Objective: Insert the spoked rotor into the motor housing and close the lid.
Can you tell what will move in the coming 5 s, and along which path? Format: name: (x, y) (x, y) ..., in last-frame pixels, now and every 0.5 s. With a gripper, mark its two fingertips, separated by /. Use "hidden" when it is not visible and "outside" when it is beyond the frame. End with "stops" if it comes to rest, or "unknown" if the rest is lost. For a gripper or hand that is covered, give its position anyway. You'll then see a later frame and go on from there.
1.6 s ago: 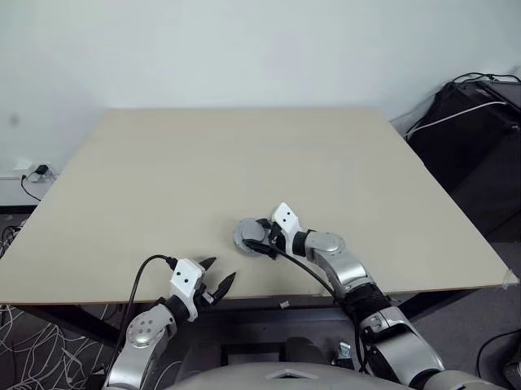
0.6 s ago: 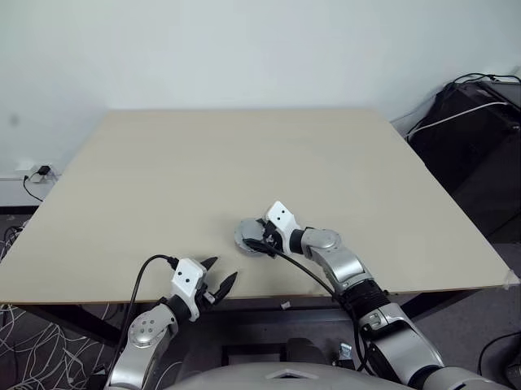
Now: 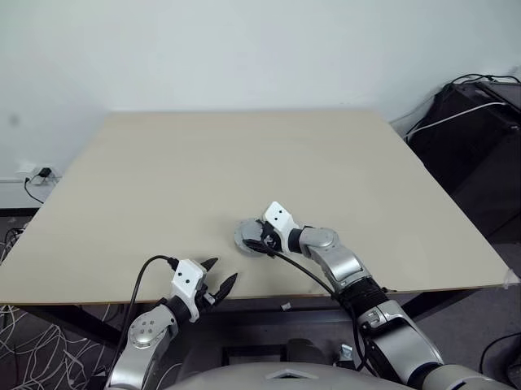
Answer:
left gripper: (218, 258)/(238, 272) (223, 245)/(237, 252) (227, 233)/(237, 233) (233, 225)/(238, 219) (240, 232)/(245, 227) stops
right gripper: (243, 241)/(256, 220) (243, 240)/(257, 220) (243, 240)/(257, 220) (243, 240)/(257, 220) (243, 240)/(259, 220) (251, 240)/(270, 220) (275, 230)/(299, 222) (268, 235)/(274, 240) (257, 235)/(263, 242) (254, 232)/(261, 240) (252, 232)/(259, 240)

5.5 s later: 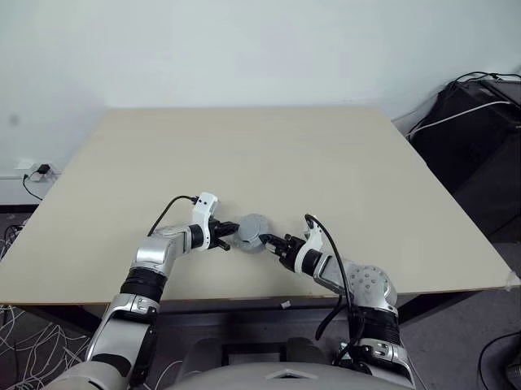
grey round lid: (252, 230) (252, 230) (251, 228) (252, 222) (249, 216) (235, 223) (223, 232) (222, 236) (219, 235) (213, 232) (195, 217)
grey motor housing: (252, 236) (252, 236) (251, 234) (252, 228) (249, 222) (236, 228) (223, 238) (222, 242) (219, 241) (213, 237) (196, 222)
left gripper: (236, 231)/(240, 225) (236, 231)/(240, 225) (227, 228)/(232, 221) (214, 236)/(219, 226) (211, 253)/(214, 243) (219, 246)/(219, 234) (220, 243)/(220, 227) (219, 244)/(219, 230) (216, 243)/(216, 229) (209, 240)/(209, 227) (193, 224)/(192, 211)
right gripper: (259, 236)/(265, 243) (258, 237)/(265, 243) (259, 235)/(265, 241) (262, 227)/(267, 235) (260, 221)/(266, 229) (248, 227)/(254, 235) (237, 235)/(244, 243) (237, 238)/(243, 246) (239, 236)/(246, 243) (247, 232)/(255, 237) (259, 244)/(280, 232)

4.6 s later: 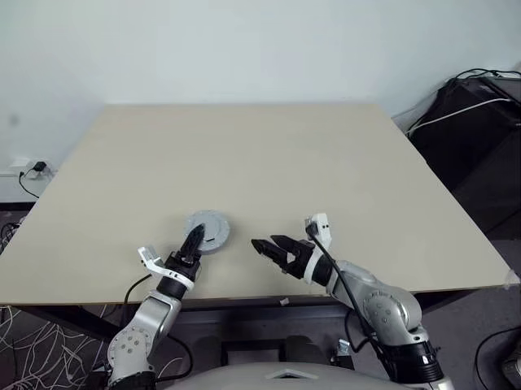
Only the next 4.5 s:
grey round lid: (208, 229) (192, 214) (185, 204) (188, 201) (192, 199) (193, 201) (194, 204) (196, 204) stops
grey motor housing: (208, 234) (193, 219) (185, 209) (189, 206) (193, 204) (193, 206) (194, 209) (196, 209) stops
left gripper: (204, 236)/(204, 223) (190, 221)/(189, 208) (184, 210)/(182, 197) (188, 207)/(186, 192) (191, 204)/(191, 187) (191, 208)/(192, 193) (190, 218)/(194, 206) (189, 251)/(207, 246) (184, 245)/(212, 248) (182, 233)/(217, 241)
right gripper: (251, 241)/(270, 236) (261, 245)/(283, 230) (267, 248)/(291, 228) (269, 249)/(292, 230) (270, 249)/(293, 232) (270, 249)/(293, 233) (271, 249)/(294, 233) (270, 249)/(294, 234) (281, 247)/(309, 234) (290, 241)/(322, 229)

